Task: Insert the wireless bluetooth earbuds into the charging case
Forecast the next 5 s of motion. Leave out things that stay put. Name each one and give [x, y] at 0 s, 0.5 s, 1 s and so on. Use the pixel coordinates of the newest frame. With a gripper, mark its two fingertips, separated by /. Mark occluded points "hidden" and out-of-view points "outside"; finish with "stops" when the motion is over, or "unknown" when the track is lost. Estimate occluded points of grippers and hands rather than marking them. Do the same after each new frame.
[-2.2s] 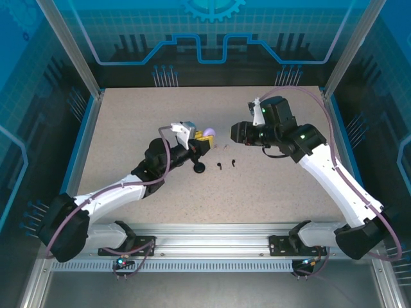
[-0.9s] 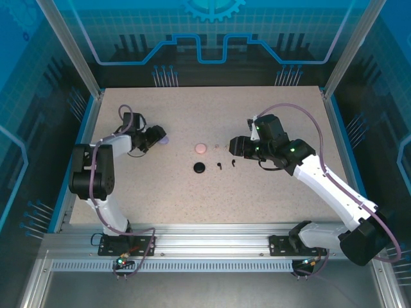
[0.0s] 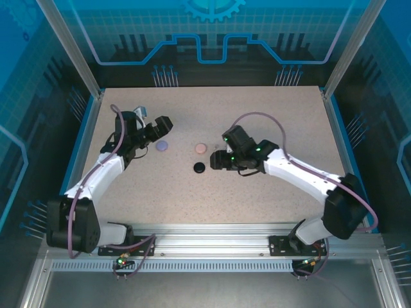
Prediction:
black round charging case: [199, 167] hidden [199, 167] [200, 168] [203, 168] [206, 169] [221, 167] [216, 155] [210, 152] [207, 151] [206, 150]
robot's left gripper: [155, 132]/[170, 123] [148, 134]/[162, 123] [138, 132]/[151, 118] [136, 131]/[148, 117] [140, 131]/[151, 116] [145, 132]/[154, 117] [180, 160]/[191, 151] [199, 164]/[210, 161] [202, 159]/[210, 157] [204, 155]/[209, 153] [205, 152]/[208, 152]
robot's right gripper: [214, 163]/[227, 163] [195, 168]/[210, 169] [193, 164]/[208, 167] [193, 166]/[206, 168] [195, 166]/[204, 168] [201, 167]/[211, 169] [218, 164]/[227, 168] [214, 150]/[221, 156] [208, 149]/[214, 156] [204, 147]/[210, 155] [203, 146]/[209, 154]

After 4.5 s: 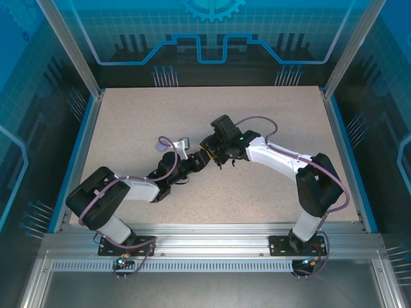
black round charging case: [207, 151] [206, 150] [205, 150] [207, 148] [209, 146] [210, 146] [209, 146] [208, 143] [206, 138] stops
robot's left gripper: [204, 155]/[209, 153] [205, 152]/[208, 152] [205, 151]/[207, 151] [207, 140]/[209, 141] [210, 147]/[211, 149] [209, 147]/[210, 148] [209, 148]/[210, 149] [208, 144]/[209, 145] [206, 139]/[208, 140] [205, 137]/[208, 138] [203, 135]/[207, 137]
robot's right gripper: [204, 147]/[210, 155] [203, 146]/[209, 154] [207, 136]/[217, 147] [219, 137]/[230, 141] [221, 146]/[231, 143] [214, 146]/[224, 144] [220, 149]/[230, 149] [225, 134]/[236, 139] [202, 124]/[211, 138] [200, 127]/[205, 135] [200, 127]/[205, 135]

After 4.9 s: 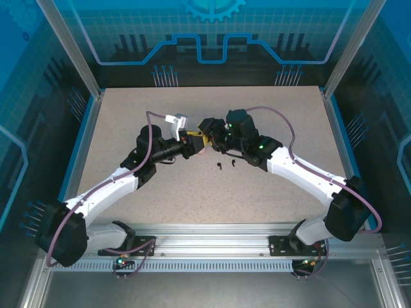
black round charging case: [205, 136] [206, 137] [207, 137] [211, 140] [211, 141] [211, 141] [210, 140] [210, 140] [210, 138] [212, 136] [218, 133]
robot's left gripper: [204, 135]/[207, 138] [204, 135]/[207, 137] [206, 138]/[208, 139] [210, 141]/[212, 142] [209, 142]/[211, 143] [209, 141]/[211, 143] [210, 141]/[211, 143] [210, 141]/[212, 142] [210, 140]/[212, 141] [207, 138]/[212, 141] [198, 132]/[211, 139]
robot's right gripper: [200, 127]/[205, 135] [200, 126]/[206, 135] [227, 115]/[238, 126] [219, 139]/[230, 137] [218, 141]/[228, 139] [222, 145]/[230, 144] [218, 145]/[224, 144] [216, 141]/[220, 140] [215, 140]/[217, 140] [214, 136]/[214, 136] [224, 131]/[224, 131]

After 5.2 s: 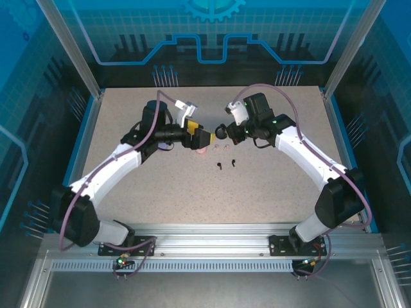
black round charging case: [221, 132] [227, 130] [222, 129] [222, 128] [221, 129] [220, 130] [204, 123] [193, 115] [186, 110] stops
robot's left gripper: [203, 128]/[214, 136] [215, 130]/[221, 135] [220, 133]/[223, 134] [221, 132]/[223, 133] [221, 132]/[222, 132] [218, 134]/[219, 135] [202, 125]/[204, 127] [195, 117]/[198, 119] [188, 113]/[191, 116] stops
robot's right gripper: [228, 131]/[228, 131] [233, 129]/[233, 128] [228, 127]/[228, 127] [227, 126]/[227, 125] [227, 125]/[227, 125] [227, 123]/[235, 118] [238, 137]/[249, 135] [226, 161]/[238, 159] [215, 160]/[224, 158] [218, 165]/[225, 163] [216, 165]/[223, 163]

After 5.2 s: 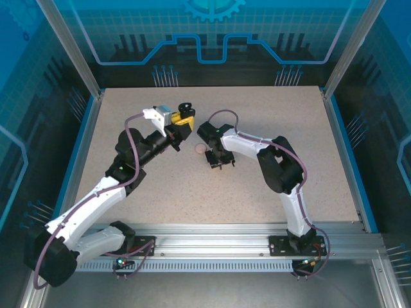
black round charging case: [186, 111] [187, 111] [189, 112] [191, 114] [196, 117] [201, 120] [203, 121] [204, 122] [204, 123] stops
black earbud: [220, 166] [220, 166] [223, 166] [225, 166] hidden hidden hidden hidden hidden hidden [206, 127]
robot's left gripper: [189, 115]/[192, 118] [190, 115]/[193, 118] [192, 116]/[195, 119] [192, 116]/[195, 119] [199, 121]/[202, 125] [202, 123]/[205, 127] [207, 126]/[210, 130] stops
robot's right gripper: [216, 165]/[222, 163] [216, 165]/[222, 164] [218, 165]/[220, 164] [225, 151]/[227, 150] [233, 113]/[235, 112] [216, 101]/[218, 100] [205, 109]/[207, 108] [205, 117]/[206, 116] [207, 120]/[207, 119] [201, 126]/[208, 120] [243, 102]/[257, 97]

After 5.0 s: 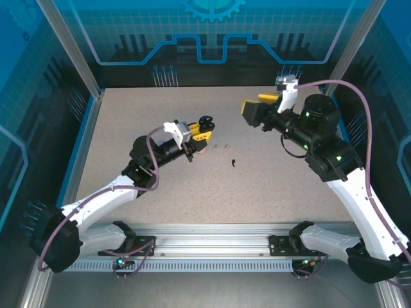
black earbud: [233, 163] [233, 163] [233, 163] [233, 163] [233, 164] [233, 164] [233, 164] [233, 164] hidden [222, 105] [216, 109]
robot's right gripper: [243, 102]/[258, 97] [239, 138]/[251, 140] [233, 153]/[245, 155] [234, 157]/[245, 159] [233, 158]/[243, 160] [230, 160]/[239, 160] [231, 162]/[238, 162] [233, 162]/[235, 161] [235, 135]/[236, 135] [235, 100]/[236, 100] [215, 106]/[216, 106]

